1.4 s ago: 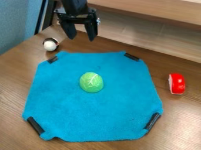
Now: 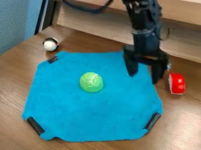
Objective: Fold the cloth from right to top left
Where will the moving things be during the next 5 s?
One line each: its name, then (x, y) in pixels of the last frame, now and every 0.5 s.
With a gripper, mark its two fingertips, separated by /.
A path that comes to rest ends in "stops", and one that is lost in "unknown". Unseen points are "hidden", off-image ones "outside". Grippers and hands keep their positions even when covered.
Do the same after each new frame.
blue cloth: (93, 98) (93, 98) (93, 98) (93, 98) (94, 98) (92, 96) (80, 89) (78, 84) (76, 80) (73, 79) (67, 82)
black robot gripper: (132, 76)/(155, 84) (142, 104)/(166, 117) (139, 118)/(163, 134) (138, 120)/(159, 133) (144, 119)/(151, 124) (140, 111)/(145, 114) (127, 89)/(131, 91) (104, 73)/(108, 74) (82, 56)/(86, 58) (69, 56)/(73, 57) (63, 68)/(67, 70)

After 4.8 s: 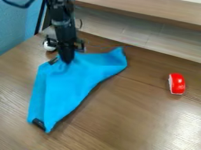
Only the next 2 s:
blue cloth: (70, 80) (65, 84) (67, 85) (69, 86) (70, 87)
black robot gripper: (64, 62)/(68, 64) (63, 73)/(68, 74) (68, 66)/(79, 68) (73, 59)/(90, 62) (76, 55)/(96, 58)

